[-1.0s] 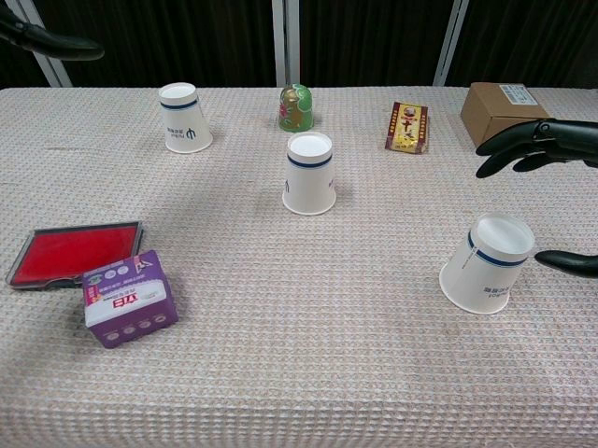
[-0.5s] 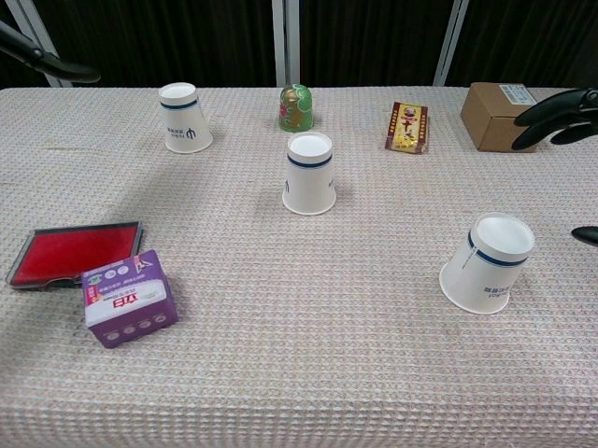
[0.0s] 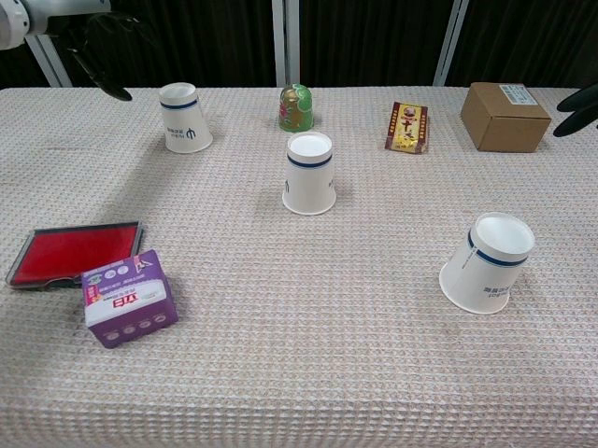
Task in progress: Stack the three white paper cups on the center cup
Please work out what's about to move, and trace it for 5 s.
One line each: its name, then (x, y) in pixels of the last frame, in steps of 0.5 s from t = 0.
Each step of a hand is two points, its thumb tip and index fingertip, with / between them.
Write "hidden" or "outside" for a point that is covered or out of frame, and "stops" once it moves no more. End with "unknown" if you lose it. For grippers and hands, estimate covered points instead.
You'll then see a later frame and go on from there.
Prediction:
white paper cup with blue stripe: (185, 119) (185, 119) (187, 119) (216, 96) (282, 80) (304, 106) (303, 119) (308, 151) (309, 165) stops
white paper cup with blue stripe: (486, 264) (486, 264) (486, 264) (486, 264) (486, 264) (486, 264) (486, 264) (486, 264) (486, 264) (483, 241) (446, 141)
left robot hand: (129, 97)/(157, 45) (163, 117)/(185, 77) (177, 116)/(197, 84) (204, 91)/(224, 55) (263, 75)/(290, 26) (289, 101)/(320, 45) (289, 114)/(321, 63) (267, 121)/(317, 60) (159, 102)/(207, 28) (82, 112)/(127, 35) (37, 126)/(80, 44)
right robot hand: (596, 217)/(555, 133) (596, 217)/(554, 134) (596, 221)/(561, 140) (596, 220)/(570, 137) (596, 221)/(580, 138) (596, 222)/(590, 139) (596, 224)/(596, 141) (596, 239)/(571, 156) (536, 268)/(479, 186) (495, 245)/(457, 200) (456, 134)/(428, 99)

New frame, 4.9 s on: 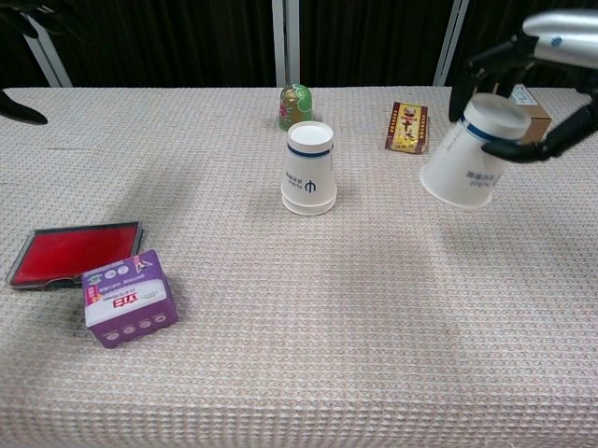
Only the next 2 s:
white paper cup with blue stripe: (473, 153) (340, 91) (320, 106) (308, 132) (309, 158)
left robot hand: (45, 121)/(88, 39) (5, 144)/(50, 62) outside outside outside
right robot hand: (485, 147)/(454, 118) (340, 80)/(322, 23) (316, 97)/(296, 64) (323, 111)/(289, 72) (356, 118)/(303, 47)

